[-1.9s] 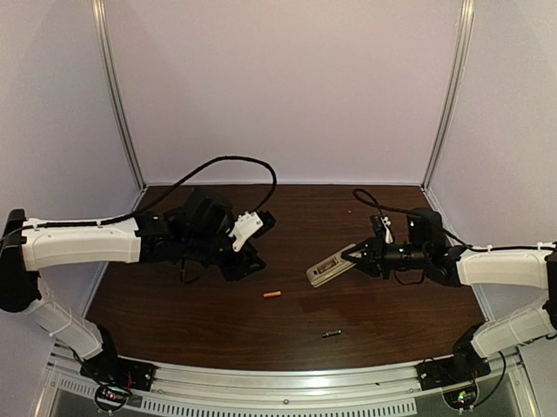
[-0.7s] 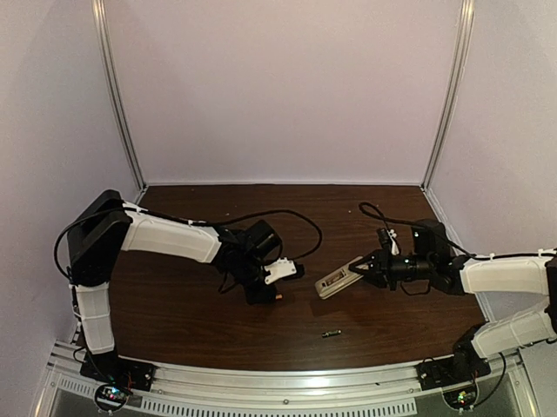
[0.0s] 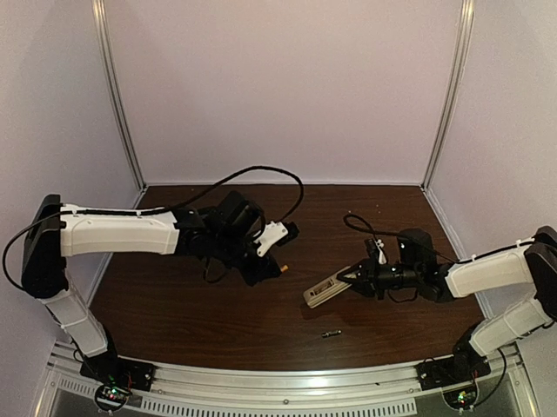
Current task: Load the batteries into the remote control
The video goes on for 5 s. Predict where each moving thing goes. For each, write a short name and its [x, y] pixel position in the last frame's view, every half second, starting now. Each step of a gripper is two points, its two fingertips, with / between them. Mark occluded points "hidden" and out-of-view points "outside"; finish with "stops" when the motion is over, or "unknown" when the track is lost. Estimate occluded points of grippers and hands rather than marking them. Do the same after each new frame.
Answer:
gray remote control: [330, 287] [320, 288] [314, 289] [312, 291] [311, 293] [310, 293] [308, 296] [304, 302] [293, 312] [289, 320] [287, 322]
orange battery: [280, 271] [298, 292] [300, 291] [300, 290] [299, 293] [299, 294] [297, 296] [293, 304] [285, 315] [282, 323] [280, 326]
robot's left gripper: [278, 272]/[279, 275] [295, 292]/[297, 294] [299, 291]/[300, 294] [298, 291]/[300, 293] [296, 290]/[301, 296] [299, 288]/[304, 294] [300, 270]/[306, 282] [278, 291]/[274, 309] [282, 314]/[275, 329] [277, 326]/[270, 338] [275, 326]/[268, 338]
robot's right gripper: [338, 277]/[340, 281] [327, 279]/[329, 283] [322, 279]/[324, 284] [321, 282]/[323, 287] [320, 284]/[322, 289] [320, 283]/[321, 289] [318, 286]/[319, 292] [314, 291]/[316, 296] [300, 299]/[303, 304] [294, 306]/[296, 310] [293, 308]/[295, 312]

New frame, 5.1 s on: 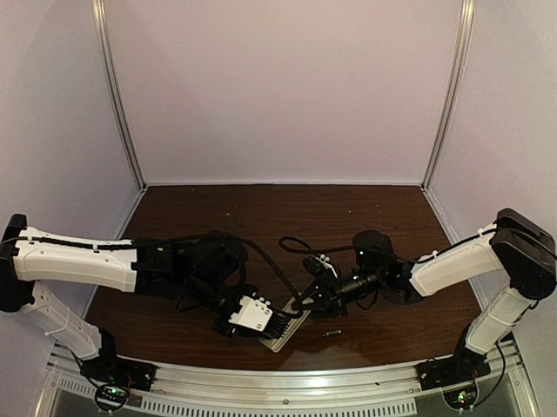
gray remote control: [286, 322] [285, 325] [284, 326] [284, 327] [283, 329] [282, 330] [281, 329] [280, 331] [278, 335] [278, 326] [285, 304]
orange battery: [279, 327] [278, 329] [278, 331] [278, 333] [277, 334] [276, 335] [275, 335] [274, 337] [272, 340] [272, 331] [277, 309]
robot's left gripper: [275, 326]/[268, 338] [276, 332]/[269, 343] [275, 334]/[271, 342] [277, 335]/[274, 341] [278, 337]/[275, 342] [279, 336]/[274, 344] [276, 340]/[275, 343] [276, 343]/[275, 344] [283, 335]/[283, 335] [280, 327]/[277, 332] [259, 263]/[256, 308]
robot's right gripper: [293, 308]/[295, 312] [292, 310]/[294, 314] [291, 312]/[293, 316] [290, 314]/[292, 318] [290, 314]/[292, 319] [288, 315]/[290, 319] [287, 313]/[289, 318] [287, 315]/[289, 319] [284, 320]/[285, 325] [283, 312]/[285, 315] [293, 292]/[295, 294]

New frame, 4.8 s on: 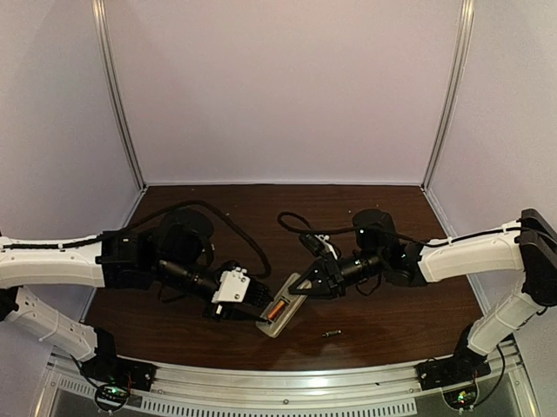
gray remote control: [283, 305] [288, 301] [286, 299] [286, 300] [286, 302] [285, 302] [285, 298] [285, 295] [286, 292] [287, 290] [307, 283]
orange battery: [276, 309] [280, 308] [279, 305] [279, 306] [280, 308] [280, 307] [278, 304] [278, 301] [279, 298] [280, 296] [301, 287]
robot's left gripper: [272, 301]/[265, 321] [243, 245]/[249, 290] [262, 287]/[263, 314] [271, 296]/[270, 317] [273, 301]/[273, 314] [273, 292]/[274, 311] [271, 279]/[276, 297] [275, 285]/[283, 299] [278, 286]/[284, 294] [277, 280]/[286, 294] [268, 255]/[280, 280]
robot's right gripper: [290, 291]/[292, 294] [294, 287]/[296, 289] [293, 284]/[295, 286] [292, 285]/[293, 287] [292, 288]/[293, 290] [291, 289]/[293, 290] [291, 285]/[294, 287] [291, 283]/[294, 284] [292, 280]/[295, 282] [294, 278]/[296, 279] [308, 274]/[311, 276]

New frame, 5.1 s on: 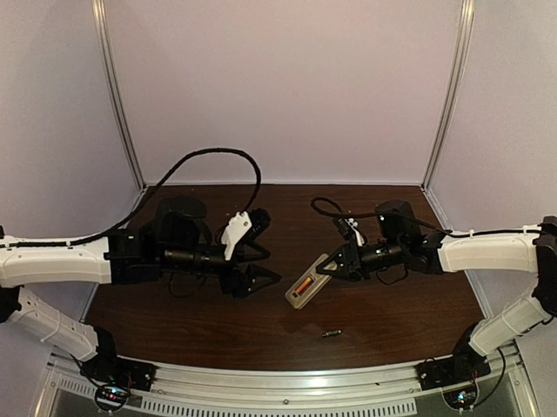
gray remote control: [311, 281] [357, 258] [367, 260] [375, 262] [375, 261] stops
orange battery: [304, 286] [349, 263] [360, 263] [369, 263] [369, 262] stops
black battery: [332, 334] [332, 334] hidden hidden hidden hidden [276, 341] [275, 341] [275, 341] hidden hidden
robot's left gripper: [269, 255]/[279, 278] [316, 303]/[318, 320] [337, 318]/[339, 332] [336, 331]/[338, 342] [317, 339]/[317, 343] [278, 345]/[276, 348] [275, 319]/[266, 339] [263, 304]/[274, 322] [262, 340]/[281, 347] [267, 348]/[286, 353] [273, 340]/[292, 344]
robot's right gripper: [316, 272]/[319, 274] [363, 250]/[366, 252] [379, 254]/[382, 258] [384, 252]/[387, 255] [384, 252]/[387, 255] stops

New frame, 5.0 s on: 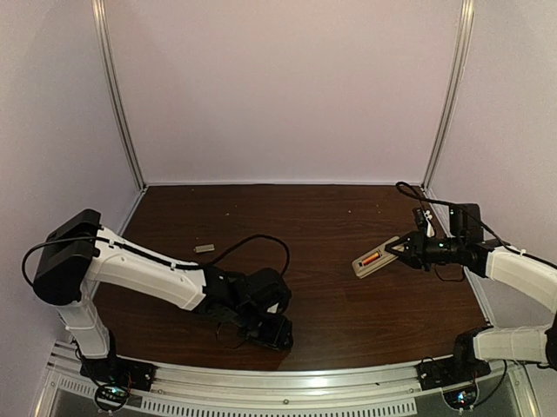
gray remote control: [378, 257] [378, 257] [377, 257] [371, 264] [340, 276] [315, 278] [308, 274] stops
orange battery: [371, 259] [371, 259] [370, 259] [363, 266] [332, 279] [306, 281] [300, 278] stops
black battery: hidden [279, 340] hidden hidden [290, 257] hidden hidden hidden hidden [302, 278] [301, 280]
robot's left gripper: [273, 340]/[292, 344] [275, 331]/[287, 335] [283, 332]/[286, 333] [279, 327]/[281, 330] [294, 248]/[296, 251] [317, 271]/[318, 274] [317, 268]/[318, 271] [310, 263]/[311, 266] [306, 269]/[307, 272] [303, 270]/[306, 276] [300, 266]/[306, 276]
robot's right gripper: [386, 248]/[389, 251] [386, 248]/[389, 251] [386, 248]/[389, 251] [379, 254]/[381, 258] [347, 267]/[349, 270] [322, 267]/[323, 269] [316, 263]/[317, 265] stops

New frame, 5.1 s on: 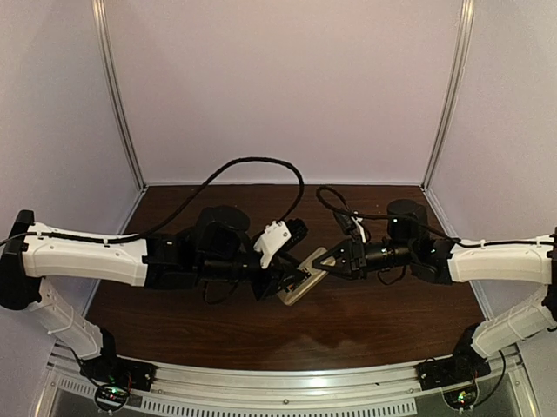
gray remote control: [305, 276] [299, 290] [293, 303] [289, 310] [286, 312] [285, 314] [285, 316] [285, 313] [285, 305] [287, 294] [291, 278]
orange battery: [297, 281] [291, 294] [286, 308] [281, 317] [279, 319] [278, 321] [278, 323] [277, 321] [277, 311] [278, 299] [283, 284]
black battery: [301, 281] [296, 294] [290, 309] [285, 318] [283, 320] [282, 322] [283, 324] [283, 322] [282, 313] [283, 301] [287, 286]
robot's left gripper: [298, 264]/[304, 275] [277, 262]/[278, 287] [286, 301]/[283, 312] [290, 305]/[288, 312] [291, 309]/[289, 316] [291, 312]/[289, 317] [291, 316]/[290, 319] [294, 319]/[293, 321] [293, 333]/[292, 335] [290, 329]/[286, 339] [260, 242]/[273, 285]
robot's right gripper: [313, 265]/[315, 268] [310, 278]/[311, 280] [298, 291]/[300, 293] [293, 298]/[295, 299] [291, 299]/[293, 301] [290, 302]/[293, 303] [290, 302]/[292, 303] [290, 302]/[292, 303] [290, 290]/[292, 291] [290, 288]/[292, 289] [297, 269]/[300, 270]

